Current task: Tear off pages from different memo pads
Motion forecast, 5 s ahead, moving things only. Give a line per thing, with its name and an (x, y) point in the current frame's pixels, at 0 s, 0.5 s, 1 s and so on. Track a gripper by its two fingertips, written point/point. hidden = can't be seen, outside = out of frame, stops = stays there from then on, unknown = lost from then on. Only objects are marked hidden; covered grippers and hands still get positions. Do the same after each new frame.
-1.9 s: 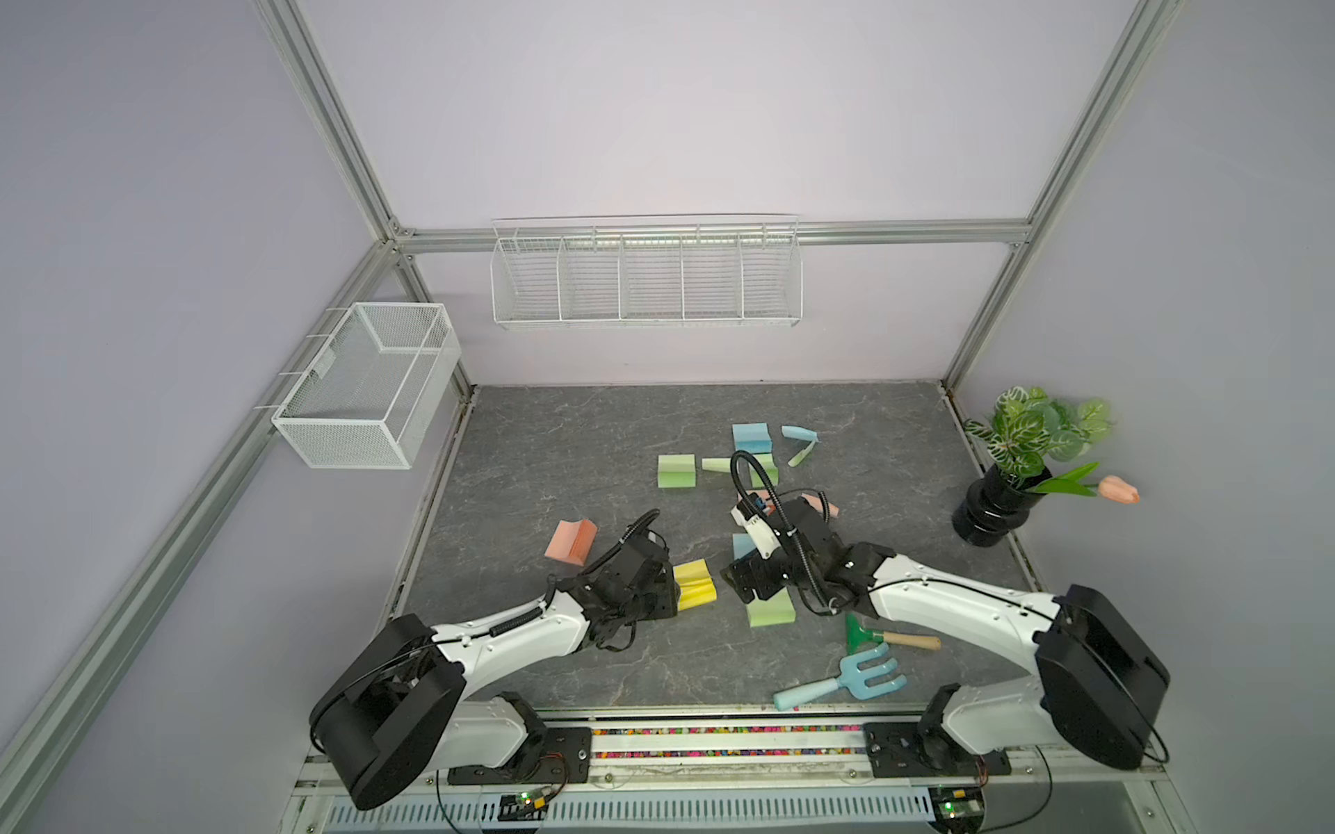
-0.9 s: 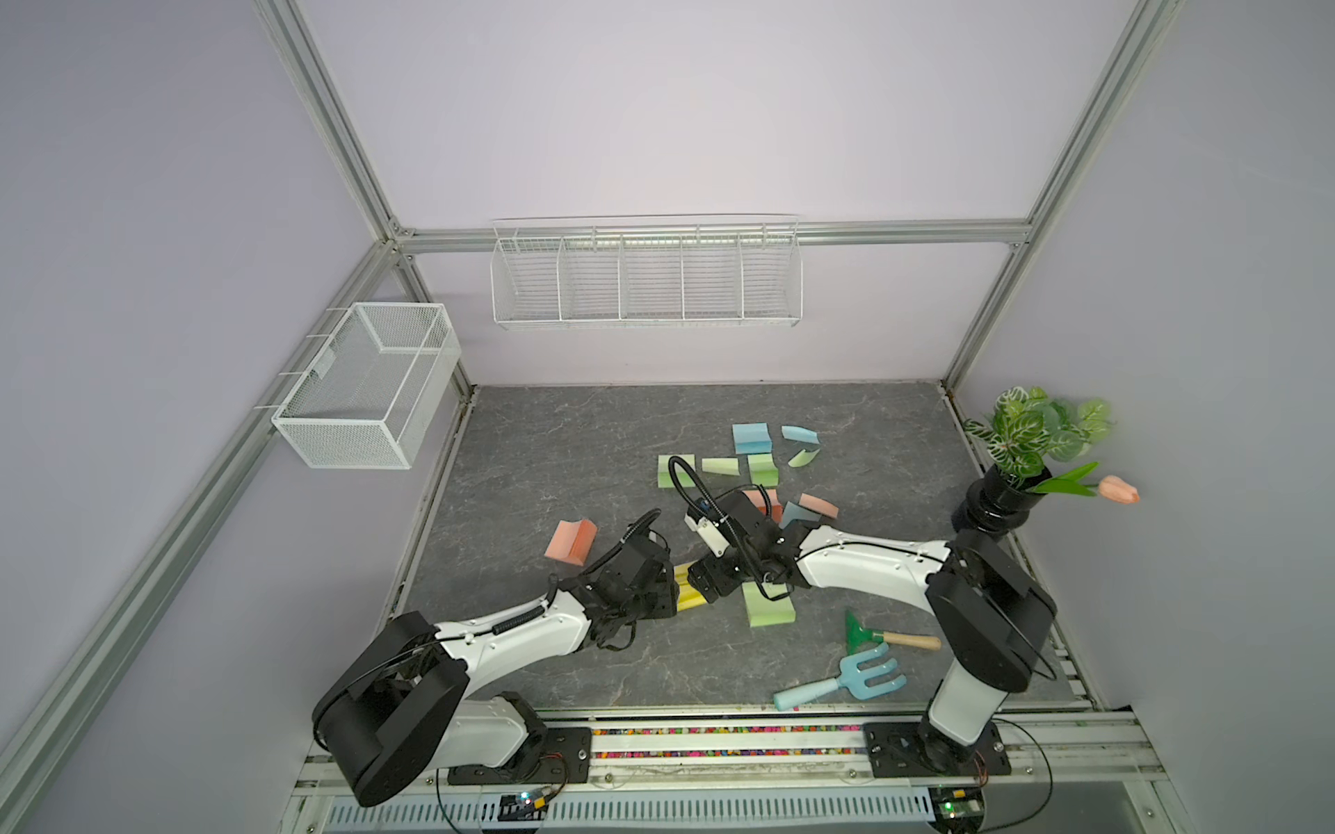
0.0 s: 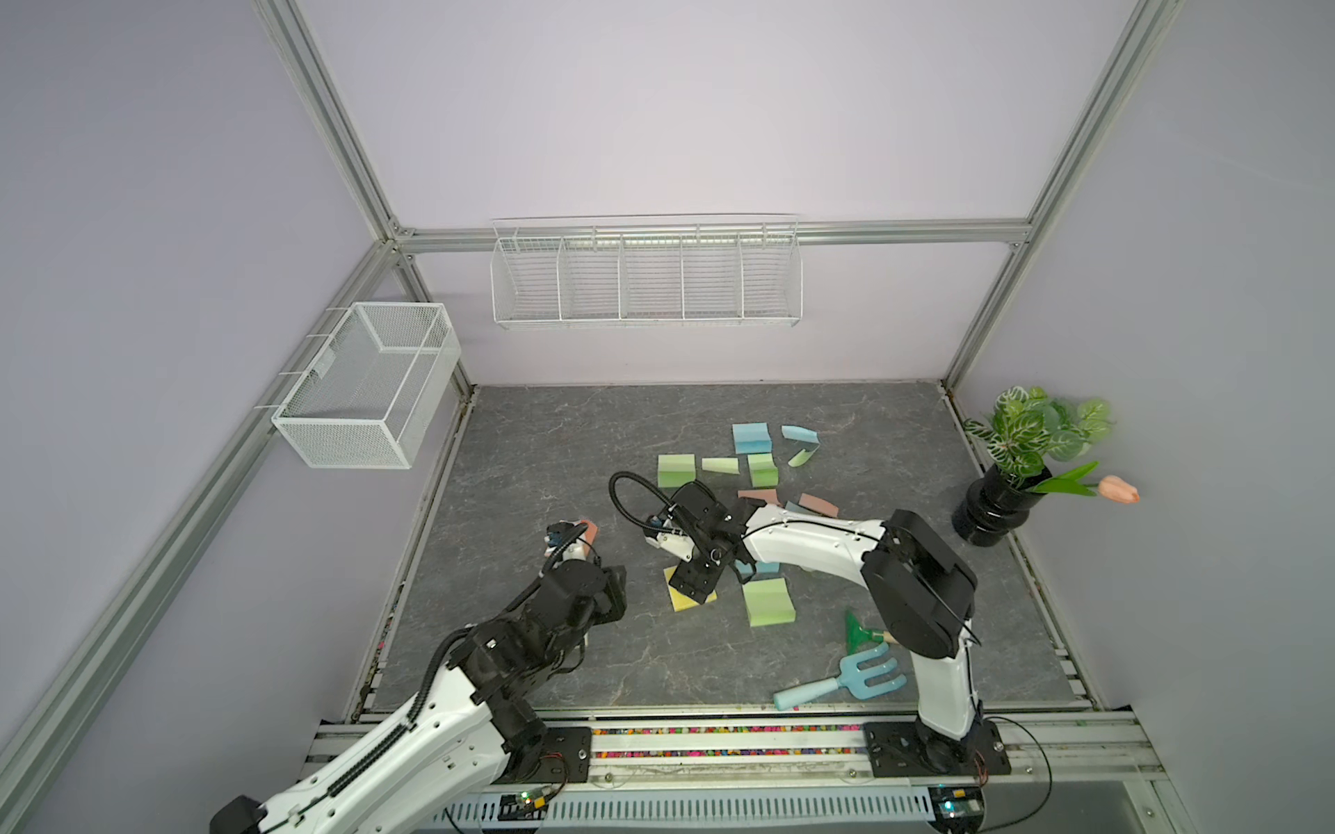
robot's left gripper: (597, 577)/(623, 571) (565, 591)/(590, 582) (523, 578)/(554, 568) (505, 579)/(539, 567) (502, 580)/(536, 567) (550, 588)/(583, 578) (571, 582)/(603, 575) (605, 588)/(639, 591) (634, 589)/(668, 600) (653, 589)/(676, 604) (664, 598)/(666, 600)
robot's right gripper: (681, 591)/(700, 554) (686, 576)/(688, 567) (683, 582)/(684, 580) (684, 591)/(684, 589) (686, 597)/(686, 595) (693, 590)/(693, 588) (691, 586)/(692, 584) (692, 584)/(692, 582) (687, 595)/(687, 593) stops

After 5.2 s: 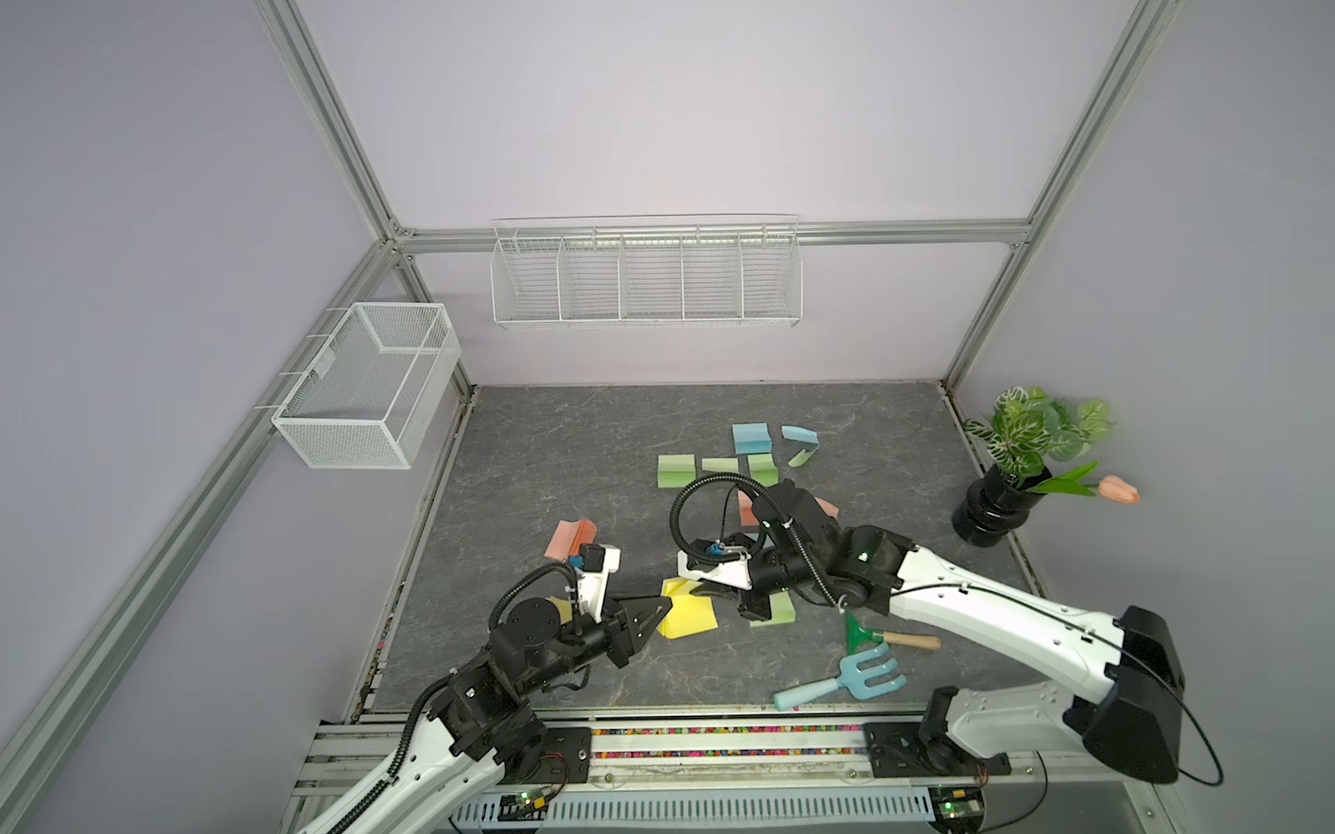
yellow memo pad: (684, 611) (663, 602) (643, 593) (624, 585) (612, 579) (601, 573) (619, 536) (644, 522) (658, 507) stops
curled yellow memo page: (682, 590) (684, 570) (685, 550) (686, 534) hidden hidden (705, 509) stops
robot's left gripper: (662, 597)/(670, 602) (665, 599)/(669, 602) (653, 595)/(656, 596) (598, 590)/(602, 589) (583, 591)/(587, 590) (586, 578)/(590, 577) (606, 541)/(610, 540) (631, 520)/(634, 518) (647, 502)/(650, 500) (599, 494)/(626, 482) (538, 522)/(573, 503)
robot's right gripper: (692, 594)/(692, 591) (692, 590)/(692, 587) (694, 574)/(694, 572) (696, 547)/(697, 545) (703, 514)/(703, 511) (703, 524)/(705, 506) (724, 502)/(761, 459) (755, 550)/(789, 512) (757, 549)/(792, 513) (754, 550)/(789, 514) (752, 557)/(787, 525)

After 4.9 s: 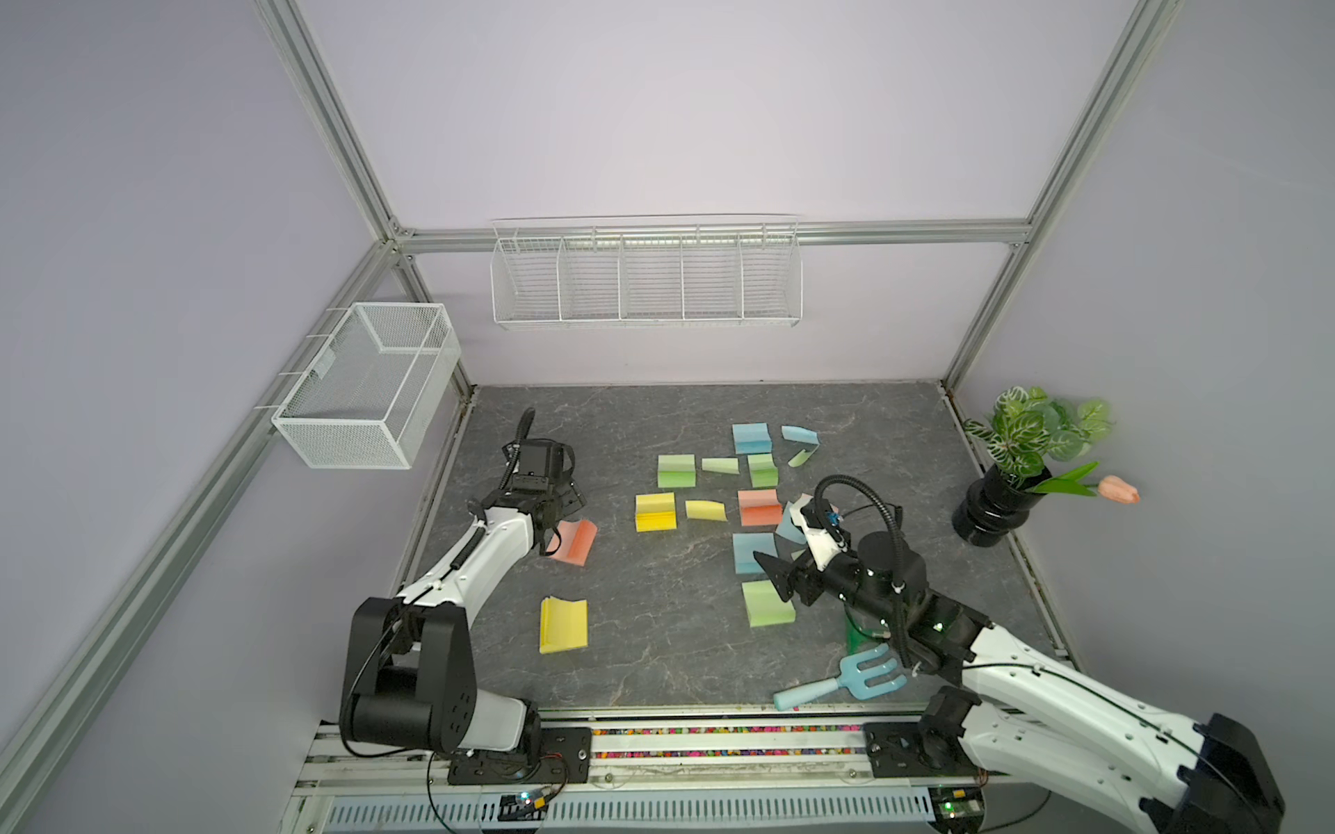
salmon pink memo pad: (570, 542) (574, 544) (586, 548) (636, 569) (690, 613) stops
robot's left gripper: (535, 512)/(570, 492) (548, 533)/(577, 519) (567, 541)/(587, 529) (619, 556)/(637, 549) (672, 595)/(693, 589) (657, 607)/(680, 604) (663, 624)/(685, 625) (658, 619)/(679, 619) (652, 620)/(673, 620) (643, 620)/(664, 620) (641, 622)/(661, 622)
robot's right gripper: (755, 553)/(790, 521) (749, 563)/(782, 530) (750, 562)/(783, 529) (754, 558)/(788, 525) (762, 551)/(800, 523) (754, 575)/(793, 545) (719, 603)/(752, 573) (706, 607)/(739, 576) stops

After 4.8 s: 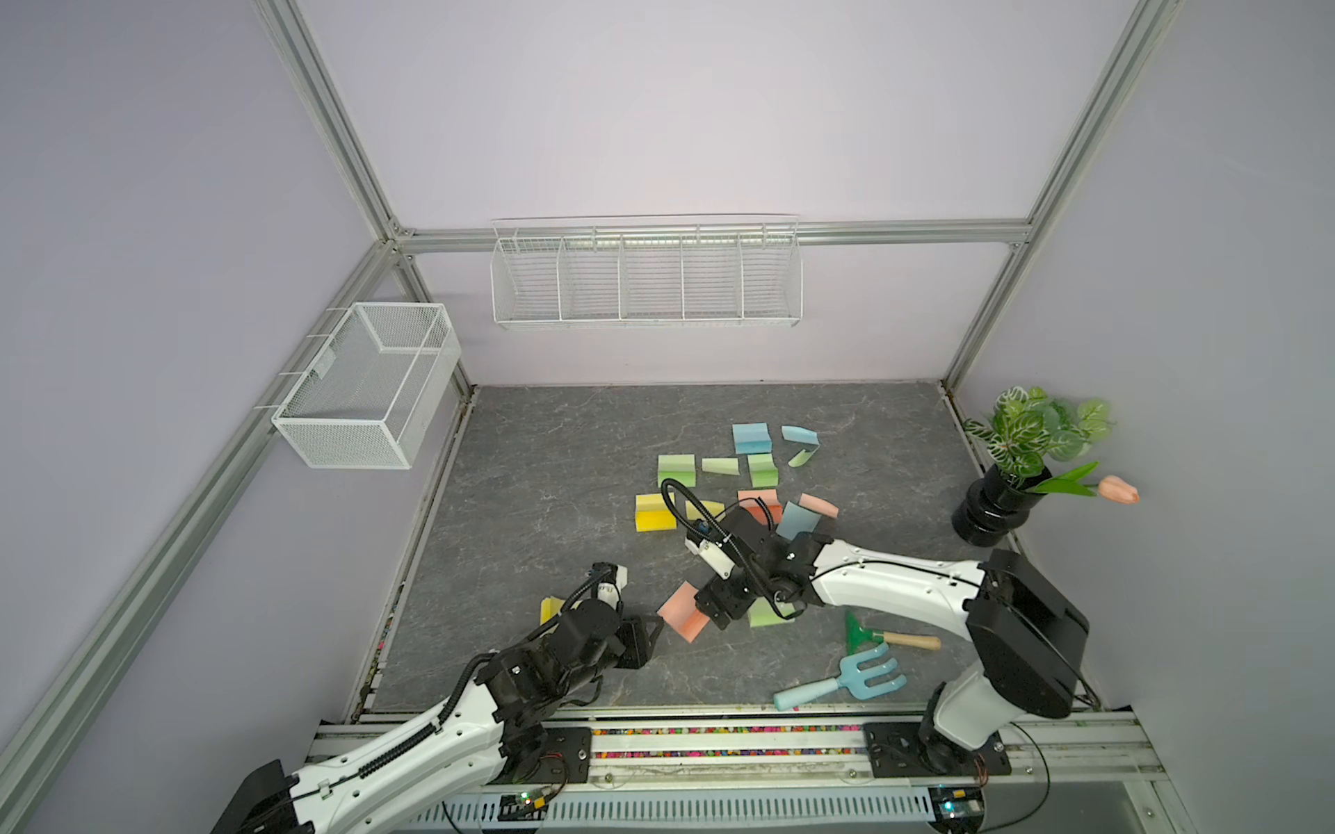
robot's left gripper: (641, 622)/(662, 622) (642, 626)/(662, 626) (647, 631)/(666, 631) (647, 629)/(666, 629) (646, 631)/(665, 631) (648, 636)/(667, 636) (664, 620)/(687, 621) stops

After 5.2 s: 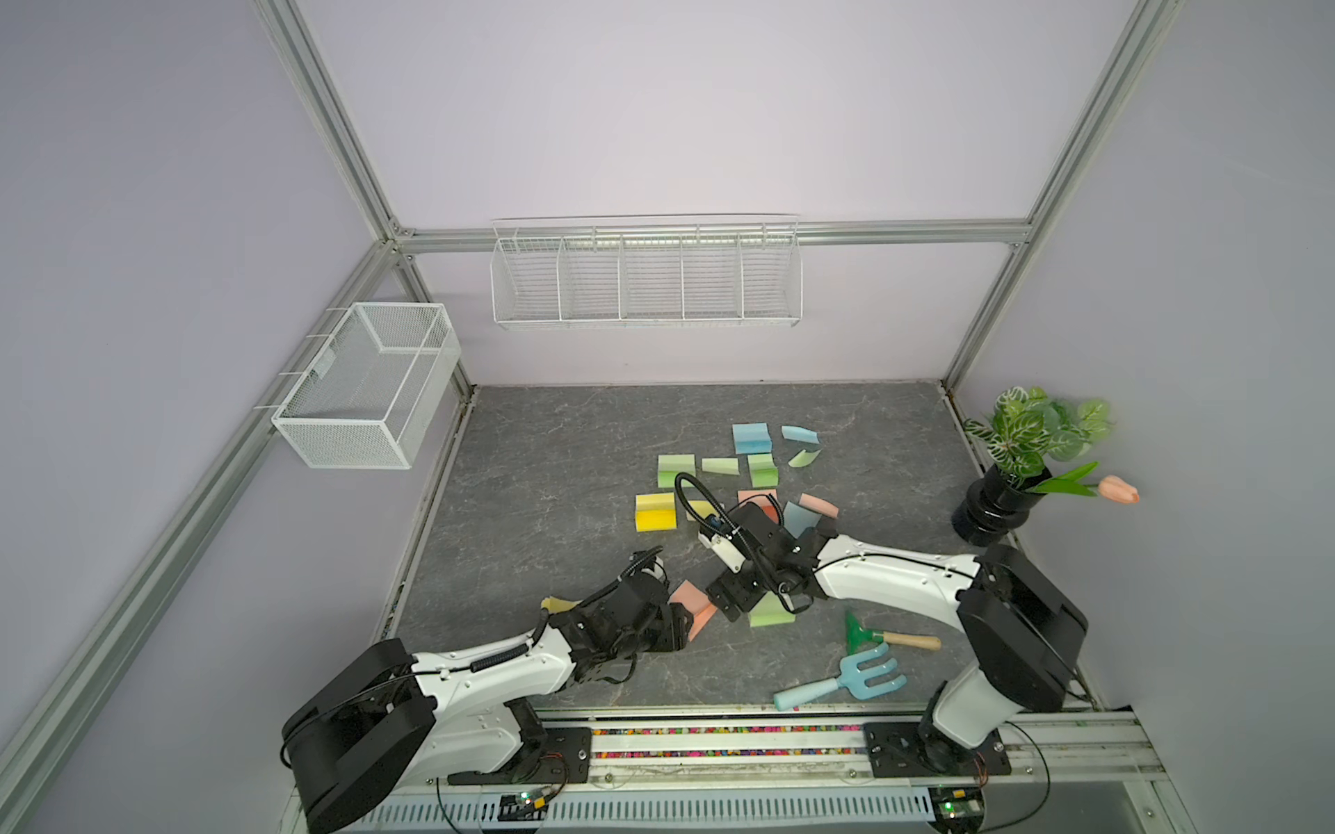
salmon pink memo pad: (690, 611) (688, 609) (687, 609) (686, 609) (686, 609) (681, 607) (667, 598) (654, 587) stops
robot's left gripper: (661, 621)/(691, 620) (660, 619)/(691, 618) (657, 619)/(688, 618) (656, 618)/(685, 617) (650, 619)/(674, 618) (640, 612)/(665, 609) (621, 616)/(645, 611) (624, 621)/(648, 617) (619, 620)/(643, 616) (608, 620)/(632, 615) (607, 622)/(631, 617)
robot's right gripper: (712, 600)/(745, 566) (709, 597)/(742, 564) (701, 593)/(734, 559) (700, 590)/(733, 556) (696, 599)/(726, 558) (694, 615)/(717, 567) (683, 603)/(706, 556) (673, 585)/(697, 538) (652, 570)/(678, 525) (666, 559)/(690, 514) (664, 558)/(688, 513)

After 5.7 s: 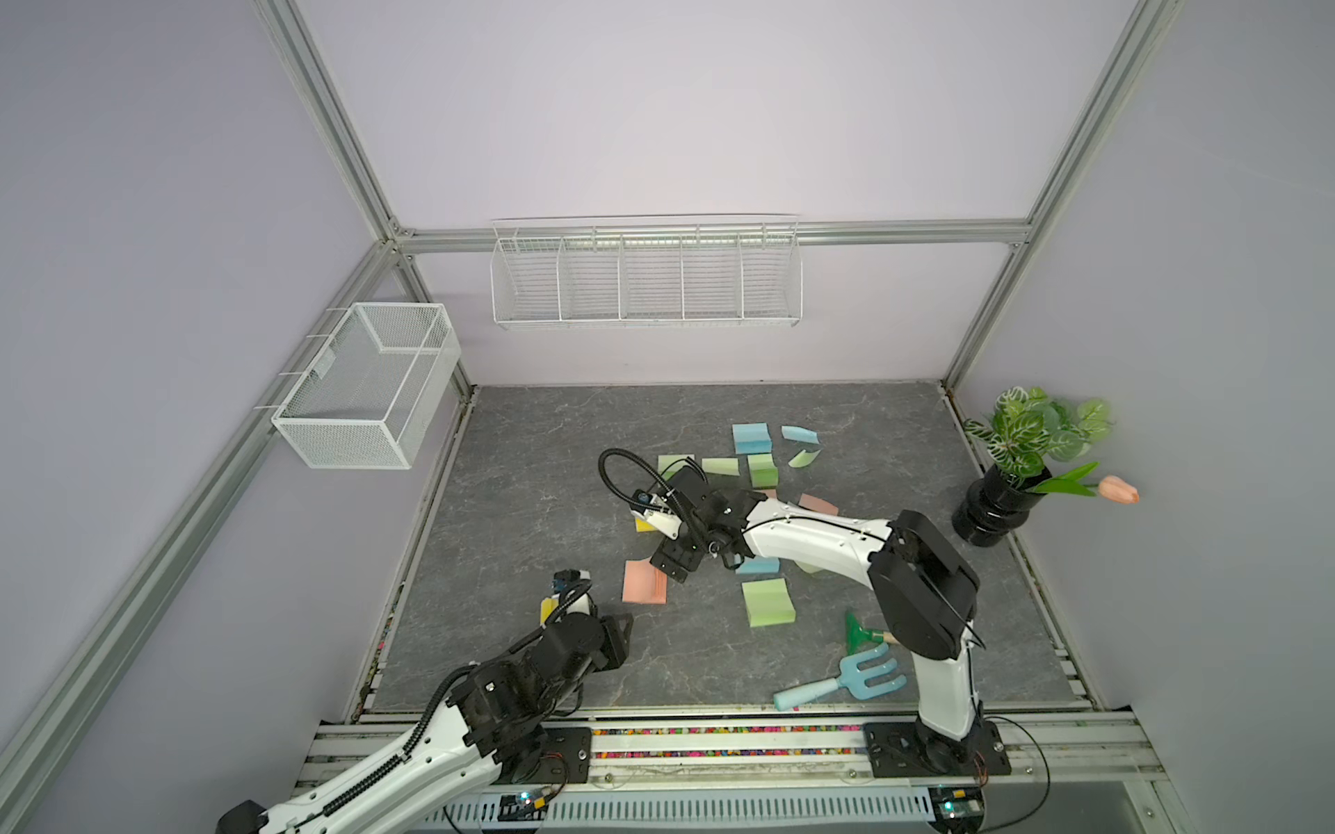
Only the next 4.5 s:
salmon pink memo pad: (645, 582) (645, 582) (645, 582) (645, 582) (645, 582) (645, 582) (637, 584) (625, 584) (612, 580) (599, 573)
robot's left gripper: (607, 624)/(631, 619) (607, 623)/(631, 618) (609, 624)/(633, 619) (609, 624)/(633, 619) (609, 624)/(633, 619) (609, 624)/(633, 619) (608, 624)/(631, 619) (586, 622)/(609, 616) (576, 614)/(598, 607) (571, 611)/(592, 603)
robot's right gripper: (659, 563)/(683, 518) (657, 567)/(681, 523) (656, 565)/(681, 522) (659, 555)/(685, 512) (662, 564)/(688, 521) (660, 566)/(685, 523) (656, 577)/(675, 530) (638, 577)/(651, 527) (626, 587)/(632, 536) (612, 583)/(612, 548)

